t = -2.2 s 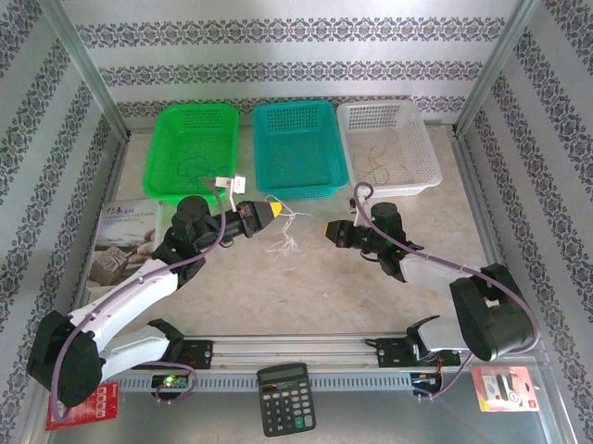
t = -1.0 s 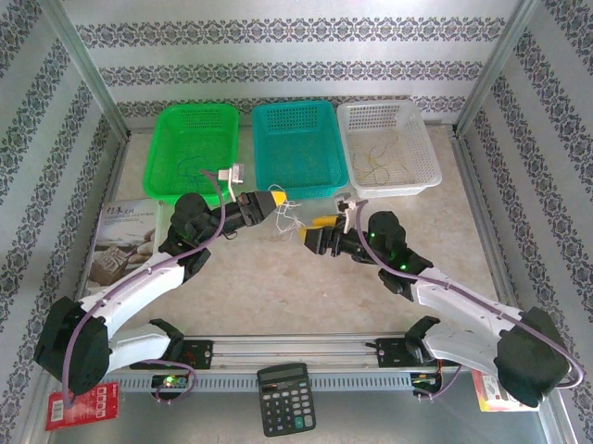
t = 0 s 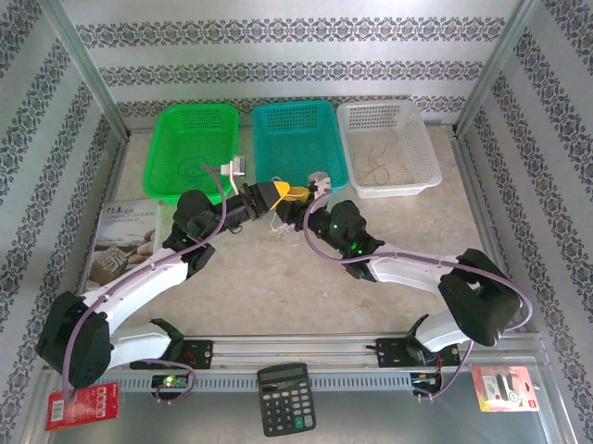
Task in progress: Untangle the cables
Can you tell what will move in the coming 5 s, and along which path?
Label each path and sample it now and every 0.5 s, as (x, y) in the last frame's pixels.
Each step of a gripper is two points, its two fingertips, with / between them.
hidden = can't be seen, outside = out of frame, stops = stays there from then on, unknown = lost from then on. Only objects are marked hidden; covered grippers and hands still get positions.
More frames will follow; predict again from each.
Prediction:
white cable: (282, 205) (292, 185) (300, 159) (275, 157) (284, 161) (290, 144) (306, 157) (303, 179) stops
white cable: (284, 228) (298, 212) (305, 231) (296, 250) stops
white cable: (285, 231) (300, 217) (304, 238) (297, 253) stops
robot's left gripper: (289, 186)/(289, 186) (288, 165)/(288, 165) (279, 139)/(278, 139) (274, 130)/(274, 130) (280, 138)/(280, 138) (289, 121)/(289, 121) (301, 130)/(301, 130) (293, 131)/(311, 122) (278, 140)/(297, 133) (233, 194)/(256, 184) (224, 209)/(246, 195)
robot's right gripper: (277, 196)/(289, 191) (292, 215)/(296, 214) (303, 234)/(309, 233) (308, 240)/(315, 239) (320, 222)/(332, 222) (353, 219)/(367, 221) (353, 228)/(367, 230) (347, 234)/(361, 236) (327, 241)/(342, 241) (303, 255)/(314, 252) (297, 260)/(307, 258)

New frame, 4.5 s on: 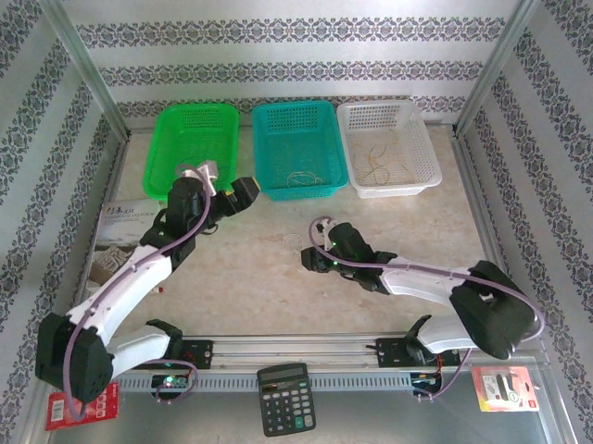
white cable: (296, 250) (300, 250) (304, 250) (304, 245) (304, 240) (304, 237) (304, 236) (305, 234) (303, 225) (314, 211) (313, 207)
white cable: (296, 253) (300, 253) (303, 253) (304, 249) (304, 245) (304, 244) (304, 245) (304, 245) (301, 239) (314, 239) (313, 236)
robot's left gripper: (233, 194)/(256, 184) (223, 209)/(246, 195) (233, 220)/(254, 208) (263, 232)/(275, 223) (285, 236)/(294, 231) (295, 236)/(302, 232) (299, 236)/(303, 233) (303, 224)/(303, 224) (311, 188)/(311, 188) (313, 175)/(313, 175) (314, 169)/(314, 169)
robot's right gripper: (303, 254)/(314, 252) (297, 261)/(307, 258) (302, 247)/(303, 247) (305, 234)/(306, 234) (305, 234)/(305, 234) (305, 235)/(305, 235) (305, 234)/(306, 234) (305, 235)/(306, 235) (304, 232)/(309, 231) (303, 242)/(315, 240) (304, 237)/(317, 234)

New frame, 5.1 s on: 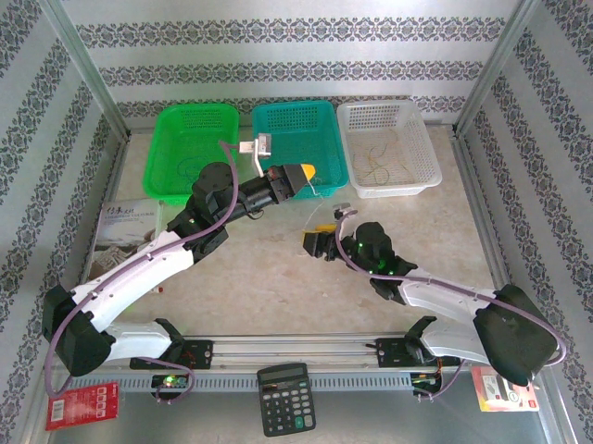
white cable: (313, 206) (314, 201) (320, 179) (303, 138) (304, 134) (308, 134) (302, 143) (298, 166) stops
white cable: (312, 236) (311, 234) (315, 253) (316, 255) (312, 256) (311, 255) (310, 254) (310, 254) (310, 254) (310, 244) (310, 232)
robot's left gripper: (314, 169)/(314, 169) (316, 166)/(316, 166) (322, 114)/(322, 114) (318, 61)/(318, 61) (300, 43)/(300, 43) (309, 74)/(309, 74) (306, 98)/(315, 95) (288, 107)/(314, 102) (272, 147)/(297, 142) (256, 193)/(276, 184) (257, 205)/(275, 194)
robot's right gripper: (303, 233)/(316, 229) (297, 220)/(307, 217) (308, 232)/(311, 232) (318, 249)/(323, 248) (317, 243)/(329, 242) (336, 232)/(349, 232) (333, 240)/(347, 240) (326, 246)/(341, 245) (316, 244)/(330, 242) (315, 243)/(316, 243) (319, 228)/(319, 228)

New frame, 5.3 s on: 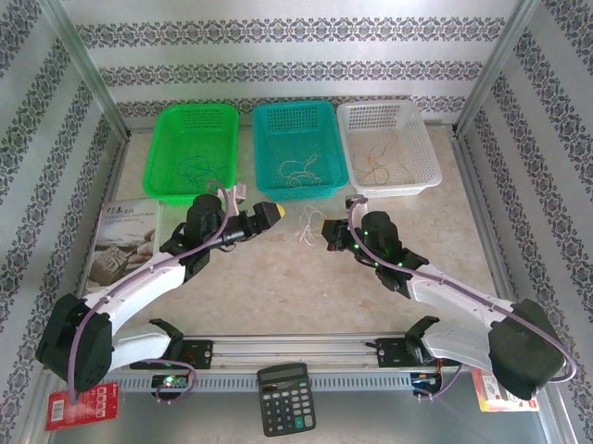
white cable: (309, 225) (305, 224) (300, 224) (298, 224) (305, 223) (302, 201) (284, 176) (270, 151) (263, 135) (264, 127) (280, 129)
robot's left gripper: (269, 220)/(284, 212) (276, 221)/(285, 215) (283, 217)/(289, 213) (289, 217)/(292, 215) (286, 209)/(286, 209) (263, 160)/(263, 160) (232, 98)/(232, 98) (193, 49)/(193, 49) (179, 35)/(179, 35) (185, 25)/(185, 25) (247, 1)/(247, 1)
robot's right gripper: (322, 222)/(322, 222) (317, 221)/(318, 221) (313, 221)/(313, 221) (310, 221)/(310, 221) (324, 224)/(324, 224) (339, 237)/(340, 237) (347, 246)/(348, 246) (355, 250)/(355, 250) (362, 252)/(363, 252) (362, 251)/(363, 251) (332, 176)/(332, 176)

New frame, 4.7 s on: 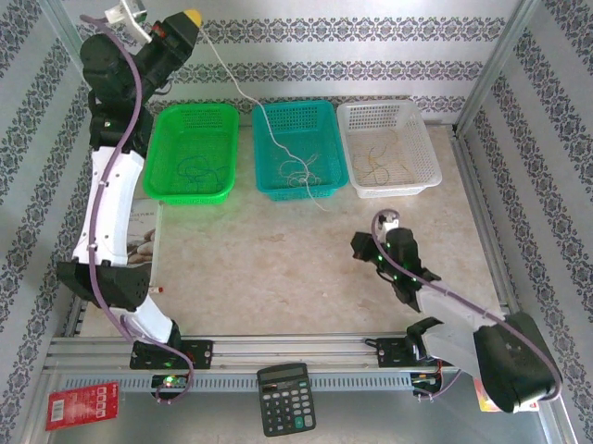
white cable: (265, 124) (290, 132) (299, 139) (296, 147) (292, 155) stops
robot's left gripper: (196, 15)/(196, 15) (271, 28)/(271, 28) (286, 74)/(286, 74) (275, 94)/(300, 86) (227, 125)/(258, 124) (171, 191)/(208, 190) (163, 215)/(197, 210) (165, 214)/(198, 212) (170, 207)/(202, 206) (170, 207)/(202, 206) unknown
robot's right gripper: (353, 235)/(354, 235) (318, 151)/(319, 151) (303, 148)/(318, 154) (326, 141)/(343, 146) (358, 176)/(387, 181) (383, 204)/(418, 209) (391, 217)/(425, 222) (386, 206)/(419, 208) (384, 204)/(415, 204) (388, 199)/(420, 201) unknown

